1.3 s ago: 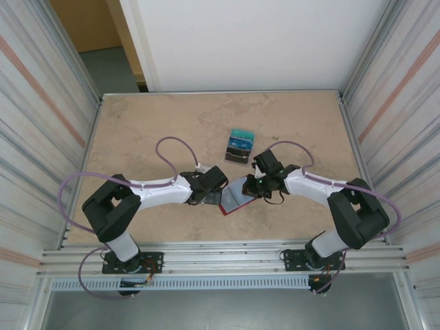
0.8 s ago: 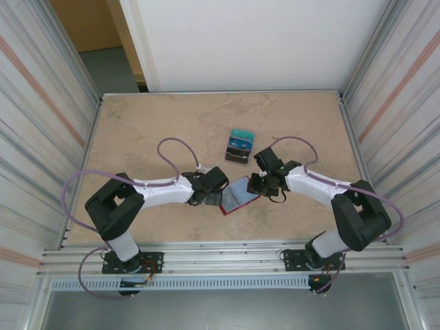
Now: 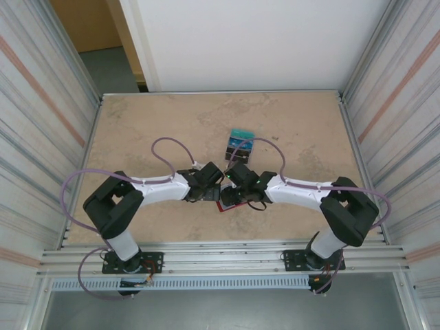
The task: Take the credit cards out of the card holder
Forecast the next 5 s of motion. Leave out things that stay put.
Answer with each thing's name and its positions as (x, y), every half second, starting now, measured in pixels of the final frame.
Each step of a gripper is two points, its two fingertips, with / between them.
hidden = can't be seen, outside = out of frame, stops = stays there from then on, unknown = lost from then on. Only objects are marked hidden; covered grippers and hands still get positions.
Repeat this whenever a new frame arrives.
robot's right gripper: (223, 197)/(233, 193) (222, 200)/(233, 194) (222, 200)/(233, 194) (223, 200)/(232, 196) (233, 192)/(242, 189) (252, 182)/(260, 181) (233, 197)/(236, 196) (222, 210)/(224, 209) (230, 192)/(233, 191) (234, 185)/(239, 184) (228, 191)/(233, 191)

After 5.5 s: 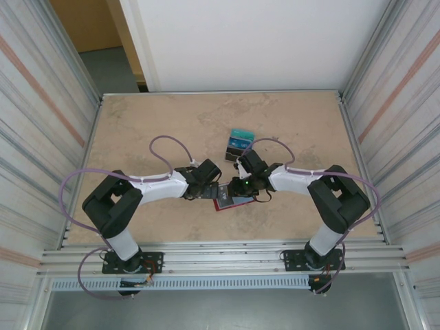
red card holder: (232, 195) (232, 195) (232, 195) (233, 195) (234, 195) (234, 195) (234, 195) (232, 194) (229, 191) (227, 189) (226, 187)
black credit card: (224, 196) (224, 196) (224, 196) (224, 195) (224, 194) (224, 193) (226, 192) (230, 184) (238, 164) (241, 148) (238, 145)
robot's left gripper: (188, 187)/(211, 188) (188, 187)/(211, 188) (188, 187)/(211, 188) (188, 187)/(211, 188) (188, 187)/(211, 188) (188, 187)/(211, 188) (188, 187)/(211, 188) (188, 186)/(211, 188) (182, 182)/(206, 184) (182, 178)/(205, 182) (183, 174)/(206, 178)
robot's right gripper: (227, 192)/(232, 192) (226, 193)/(230, 193) (225, 195)/(230, 195) (227, 194)/(229, 195) (226, 190)/(228, 191) (228, 188)/(229, 189) (230, 186)/(230, 186) (236, 185)/(236, 185) (245, 163)/(245, 163) (244, 142)/(244, 142) (240, 139)/(240, 139)

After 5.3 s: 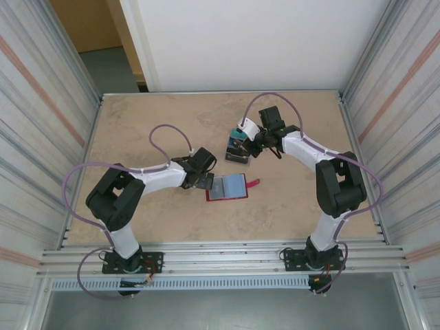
red card holder: (226, 187) (225, 186) (225, 188) (225, 188) (224, 188) (223, 188) (225, 186) (229, 184) (233, 184) (235, 184) (236, 184)
black credit card: (217, 188) (215, 188) (216, 190) (215, 190) hidden (214, 189) (215, 187) (219, 186) (223, 186) (226, 187) (227, 188)
robot's left gripper: (183, 174)/(206, 178) (182, 173)/(205, 177) (181, 177)/(204, 181) (173, 180)/(197, 178) (171, 182)/(194, 179) (171, 182)/(194, 179) (171, 182)/(194, 179) (171, 182)/(195, 179) (184, 180)/(207, 180) (190, 180)/(213, 182) (190, 183)/(213, 184)
robot's right gripper: (243, 142)/(243, 142) (240, 148)/(243, 143) (237, 145)/(244, 139) (215, 190)/(225, 184) (209, 197)/(220, 190) (209, 195)/(218, 190) (213, 190)/(221, 186) (225, 183)/(233, 180) (238, 182)/(246, 180) (252, 175)/(261, 175) (242, 172)/(249, 172)

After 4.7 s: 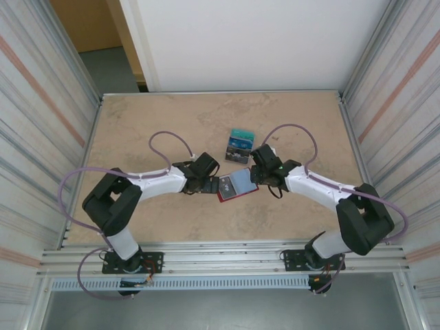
robot's right gripper: (254, 173)/(263, 173) (235, 175)/(241, 175) (229, 182)/(234, 182) (227, 184)/(233, 184) (225, 185)/(231, 185) (223, 185)/(231, 185) (225, 183)/(229, 184) (226, 182)/(227, 183) (224, 182)/(226, 184) (226, 179)/(227, 180) (233, 179)/(233, 179)

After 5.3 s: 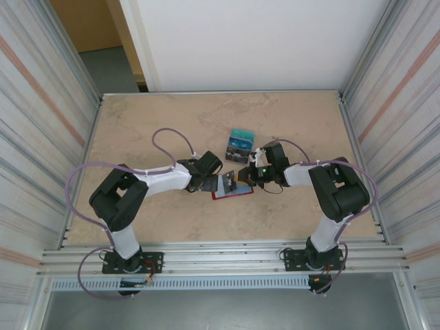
red card holder: (232, 185) (232, 185) (231, 185) (230, 184) (228, 183) (227, 184) (227, 184) (226, 184) stops
black credit card: (230, 181) (230, 181) (229, 182) (231, 178) (238, 163) (240, 145) (238, 145) (237, 148) stops
robot's left gripper: (188, 179)/(211, 182) (194, 175)/(217, 178) (196, 178)/(219, 182) (196, 178)/(219, 182) (192, 175)/(214, 181) (189, 167)/(212, 173) (191, 176)/(214, 183) (188, 176)/(211, 182) (186, 175)/(208, 181) (185, 173)/(208, 180) (184, 170)/(208, 176)
robot's right gripper: (234, 178)/(235, 178) (235, 178)/(235, 178) (231, 178)/(233, 179) (232, 180)/(232, 180) (239, 159)/(240, 159) (242, 143)/(243, 143) (241, 140)/(241, 139) (240, 145)/(240, 145) (241, 146)/(241, 145) (242, 142)/(242, 142) (244, 140)/(244, 140)

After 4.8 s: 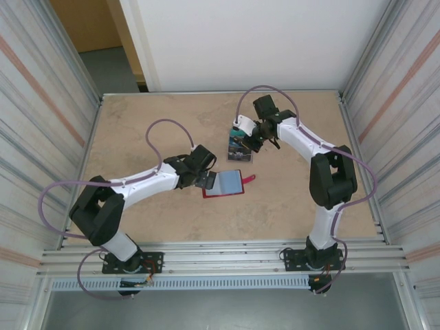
robot's left gripper: (185, 170)/(208, 176) (184, 170)/(207, 177) (182, 169)/(206, 175) (181, 169)/(205, 175) (149, 170)/(174, 170) (130, 167)/(156, 165) (113, 167)/(139, 161) (123, 160)/(147, 157) (140, 158)/(163, 161) (133, 151)/(156, 152) (134, 152)/(157, 153)
robot's right gripper: (243, 140)/(244, 140) (243, 145)/(243, 144) (241, 148)/(242, 148) (240, 151)/(243, 146) (260, 140)/(273, 131) (282, 143)/(307, 139) (293, 148)/(319, 148) (298, 152)/(325, 152) (302, 154)/(329, 155) (292, 160)/(316, 159) (295, 149)/(318, 150)

